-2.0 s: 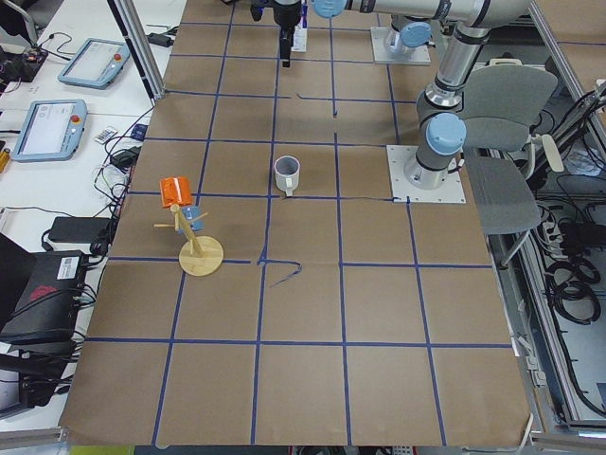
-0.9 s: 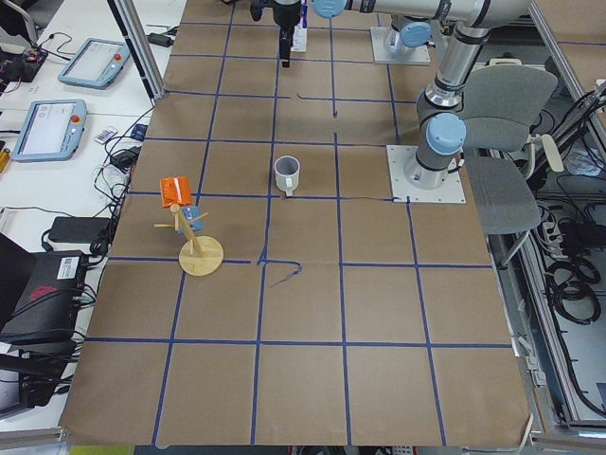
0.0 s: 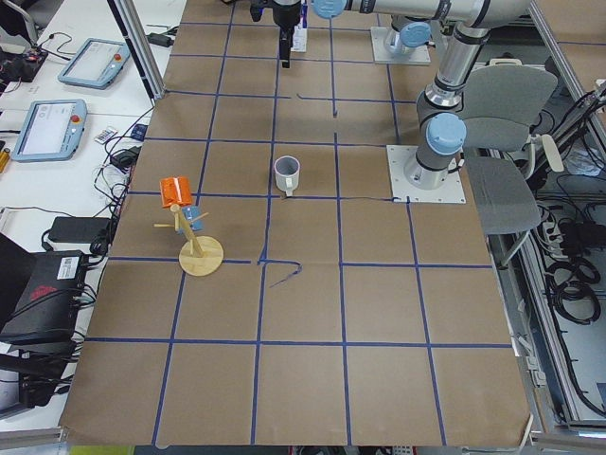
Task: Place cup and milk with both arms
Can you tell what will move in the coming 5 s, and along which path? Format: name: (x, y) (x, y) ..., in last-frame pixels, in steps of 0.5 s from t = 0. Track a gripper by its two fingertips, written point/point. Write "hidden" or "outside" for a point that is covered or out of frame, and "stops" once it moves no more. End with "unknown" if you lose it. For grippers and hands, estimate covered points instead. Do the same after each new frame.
white mug: (287, 175) (287, 175) (287, 175) (287, 175) (287, 176) (287, 176) (287, 176) (288, 171) (278, 152) (275, 106) (275, 100)
robot's left gripper: (286, 69)/(289, 50) (286, 69)/(289, 50) (286, 70)/(289, 51) (284, 85)/(286, 65) (280, 129)/(283, 109) (286, 161)/(288, 142) (291, 167)/(292, 152) (289, 160)/(289, 158) (281, 141)/(281, 140) (276, 96)/(276, 95) (281, 79)/(281, 78)
robot's right gripper: outside outside outside outside outside outside outside outside outside outside (295, 16)/(296, 5)

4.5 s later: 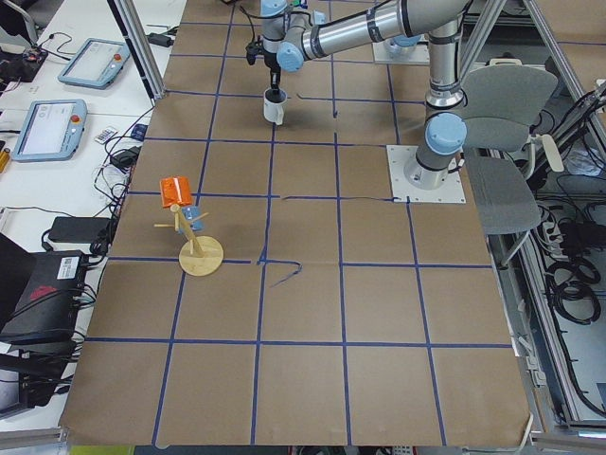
white mug: (275, 106) (275, 100) (275, 94) (276, 88) stops
blue and white milk carton: (297, 27) (297, 27) (297, 27) (297, 27) (293, 24) (284, 35) (274, 47) (269, 57) (271, 61) stops
robot's left gripper: (276, 97)/(276, 97) (281, 79)/(281, 78) (276, 82)/(276, 78) (263, 81)/(264, 65) (277, 68)/(278, 50) (287, 73)/(288, 55) stops
robot's right gripper: outside (295, 16)/(296, 4) (298, 20)/(298, 9) (300, 17)/(300, 12) (293, 7)/(293, 3) (282, 13)/(281, 10) (274, 37)/(274, 34) (273, 46)/(273, 43) (276, 51)/(277, 48) (278, 55)/(279, 50) (271, 42)/(271, 31)

